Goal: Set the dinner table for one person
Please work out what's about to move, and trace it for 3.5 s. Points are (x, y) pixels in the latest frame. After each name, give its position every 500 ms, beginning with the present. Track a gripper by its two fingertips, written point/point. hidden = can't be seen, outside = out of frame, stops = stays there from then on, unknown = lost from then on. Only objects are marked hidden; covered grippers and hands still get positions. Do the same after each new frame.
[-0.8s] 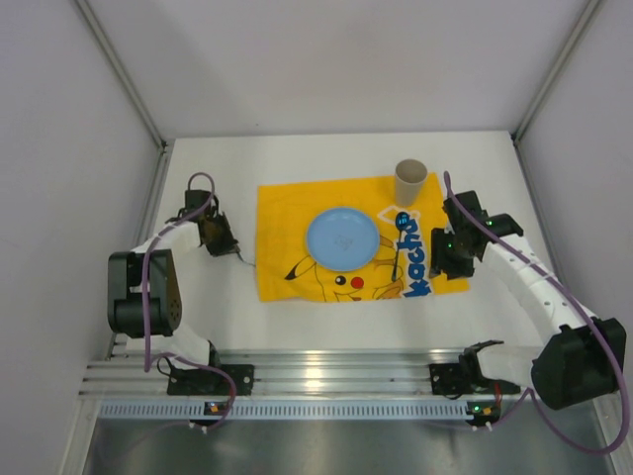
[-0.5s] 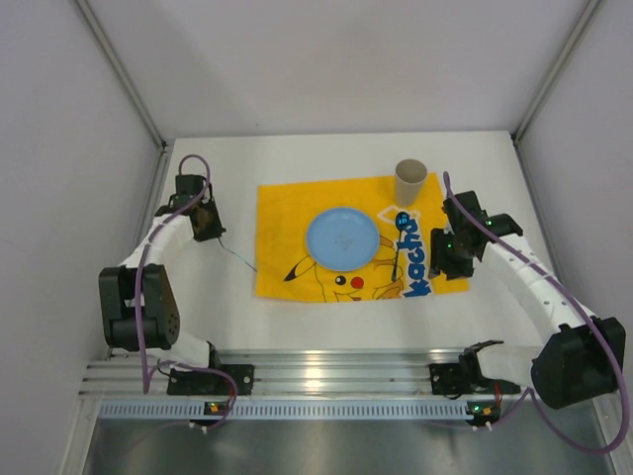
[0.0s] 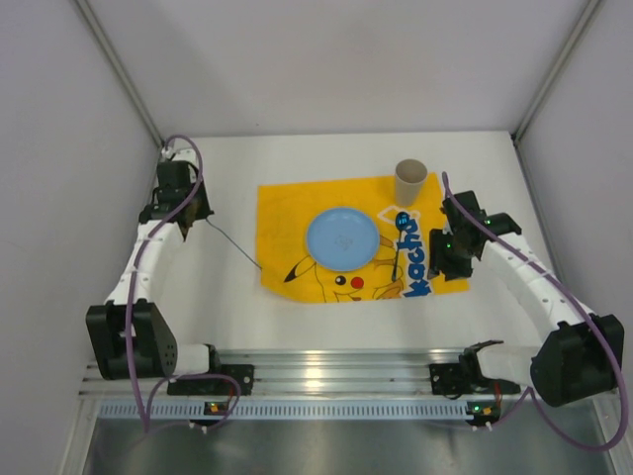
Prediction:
blue metallic fork: (232, 241) (261, 220) (290, 240) (282, 247) stops
robot's left gripper: (204, 208)/(204, 208) (240, 180)/(240, 180) (288, 202)/(288, 202) (284, 210)/(284, 210) (282, 212)/(283, 212) (272, 200)/(287, 205) (254, 198)/(288, 199) (223, 238)/(259, 233)
robot's right gripper: (430, 276)/(445, 278) (427, 277)/(442, 278) (427, 281)/(442, 282) (427, 283)/(442, 285) (428, 284)/(443, 286) (428, 284)/(442, 286) (411, 245)/(447, 247) (423, 265)/(455, 271)

